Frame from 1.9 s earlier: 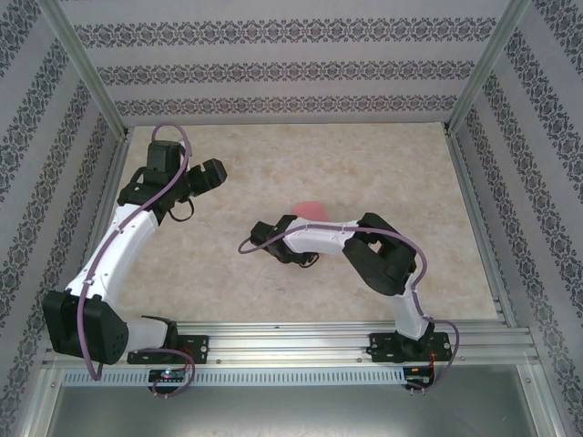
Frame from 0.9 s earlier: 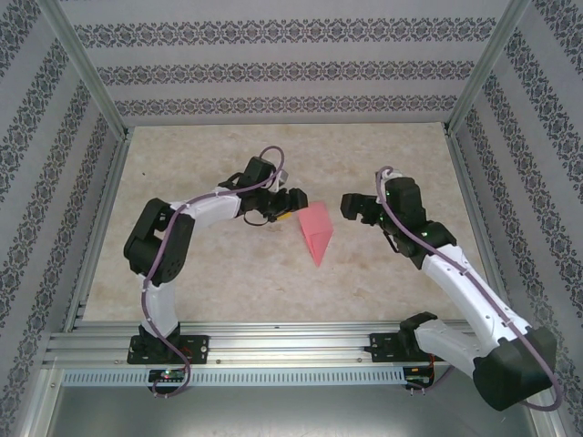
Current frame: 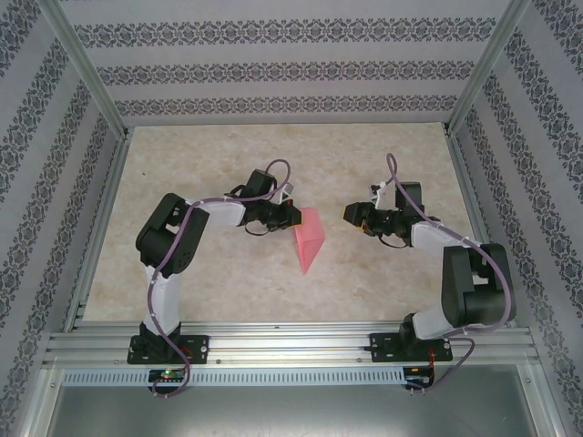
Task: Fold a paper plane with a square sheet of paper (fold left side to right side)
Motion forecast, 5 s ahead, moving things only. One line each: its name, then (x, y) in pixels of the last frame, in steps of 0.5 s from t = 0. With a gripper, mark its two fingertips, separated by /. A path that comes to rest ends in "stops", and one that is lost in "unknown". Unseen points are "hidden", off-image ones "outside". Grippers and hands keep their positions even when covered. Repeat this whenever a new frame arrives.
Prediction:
pink paper sheet: (309, 236) (312, 229) (312, 229) (313, 230) (313, 231) (313, 232) (313, 233) (312, 234) (309, 234) (304, 233) (297, 233)
robot's left gripper: (302, 222)/(303, 222) (305, 215)/(306, 215) (307, 216)/(307, 216) (292, 217)/(302, 214) (286, 213)/(303, 216) (307, 250)/(324, 258) (300, 252)/(316, 261) (301, 252)/(314, 259) (301, 254)/(312, 260) (300, 253)/(307, 256) (298, 249)/(303, 250)
robot's right gripper: (340, 215)/(347, 220) (326, 212)/(330, 216) (322, 217)/(324, 219) (323, 219)/(323, 219) (324, 219)/(324, 219) (325, 221)/(325, 221) (324, 223)/(324, 223) (324, 223)/(324, 223) (334, 216)/(339, 220) (333, 235)/(338, 240) (319, 241)/(324, 244)

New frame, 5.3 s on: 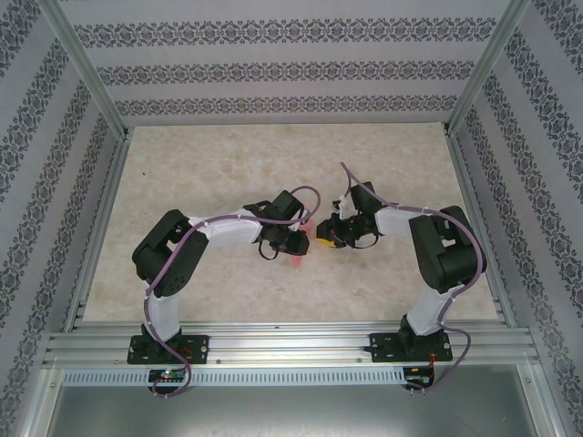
robot's left gripper: (299, 249)/(304, 250) (300, 249)/(304, 250) (300, 250)/(304, 250) (300, 249)/(304, 250) (290, 218)/(302, 219) (285, 233)/(295, 232) (278, 240)/(284, 238) (278, 240)/(284, 238) (277, 239)/(285, 237) (289, 220)/(297, 218) (300, 238)/(306, 236)
robot's right gripper: (314, 238)/(318, 241) (306, 235)/(310, 238) (307, 232)/(311, 235) (306, 224)/(312, 229) (308, 229)/(315, 234) (309, 229)/(316, 234) (311, 228)/(319, 233) (302, 231)/(309, 236) (301, 233)/(301, 233) (309, 231)/(310, 231) (311, 233)/(312, 233)

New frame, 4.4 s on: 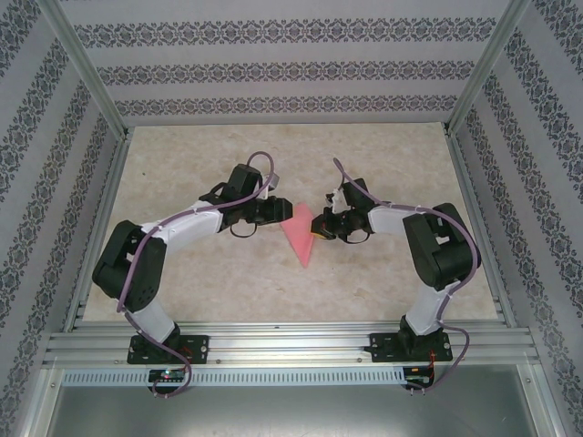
robot's left gripper: (284, 216)/(293, 214) (300, 237)/(306, 235) (298, 242)/(304, 240) (298, 242)/(303, 241) (298, 242)/(303, 241) (298, 242)/(303, 241) (296, 244)/(299, 243) (296, 244)/(298, 244) (296, 244)/(296, 244) (295, 241)/(295, 241) (281, 224)/(287, 222)
robot's right gripper: (309, 232)/(309, 232) (312, 233)/(312, 233) (311, 231)/(315, 234) (323, 227)/(326, 230) (317, 235)/(320, 238) (306, 234)/(310, 236) (304, 234)/(309, 238) (302, 232)/(308, 237) stops

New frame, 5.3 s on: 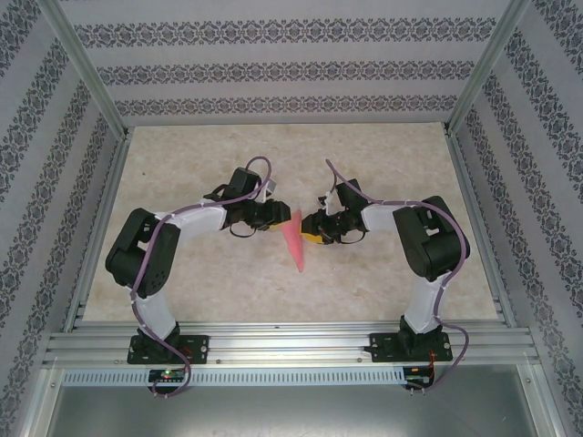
robot's left gripper: (283, 222)/(291, 218) (290, 224)/(297, 220) (295, 224)/(296, 224) (290, 227)/(291, 227) (289, 228)/(290, 228) stops
robot's right gripper: (298, 233)/(305, 238) (298, 233)/(305, 238) (298, 234)/(305, 238) (297, 234)/(305, 239) (297, 234)/(305, 239) (297, 234)/(305, 239) (300, 240)/(307, 243) (295, 258)/(302, 260) (291, 260)/(301, 260) stops

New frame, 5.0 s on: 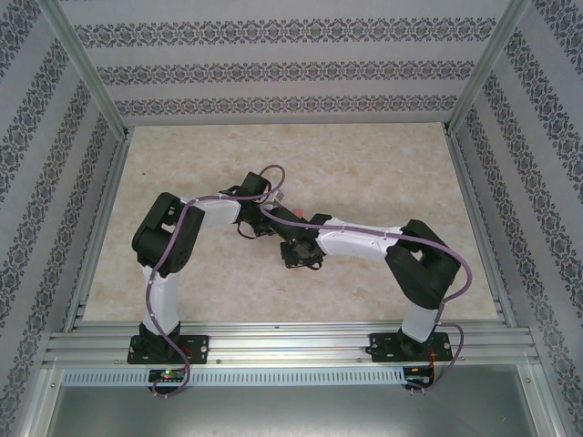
robot's right gripper: (291, 262)/(299, 261) (293, 262)/(298, 262) (295, 264)/(298, 263) (296, 266)/(298, 265) (291, 266)/(302, 264) (296, 248)/(302, 250) (286, 247)/(291, 249) (290, 246)/(294, 248) (288, 246)/(291, 248) stops

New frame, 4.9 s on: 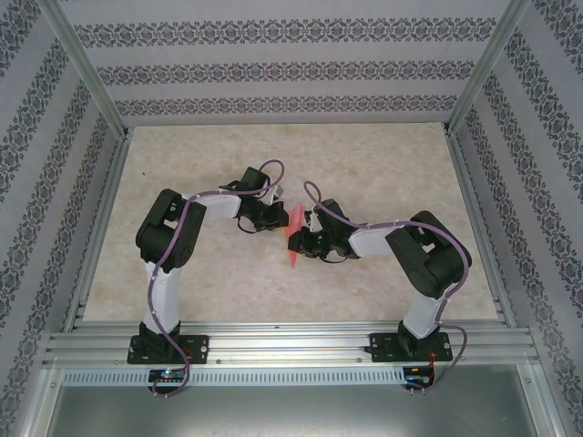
robot's left gripper: (288, 226)/(288, 225) (288, 223)/(288, 223) (273, 206)/(277, 205) (285, 214)/(287, 213) (293, 230)/(295, 229) stops
robot's right gripper: (287, 248)/(290, 250) (285, 249)/(289, 251) (285, 250)/(289, 251) (286, 251)/(290, 252) (286, 251)/(290, 252) (287, 252)/(291, 252) (287, 257)/(292, 257) (294, 258)/(300, 260) (287, 261)/(293, 263) stops

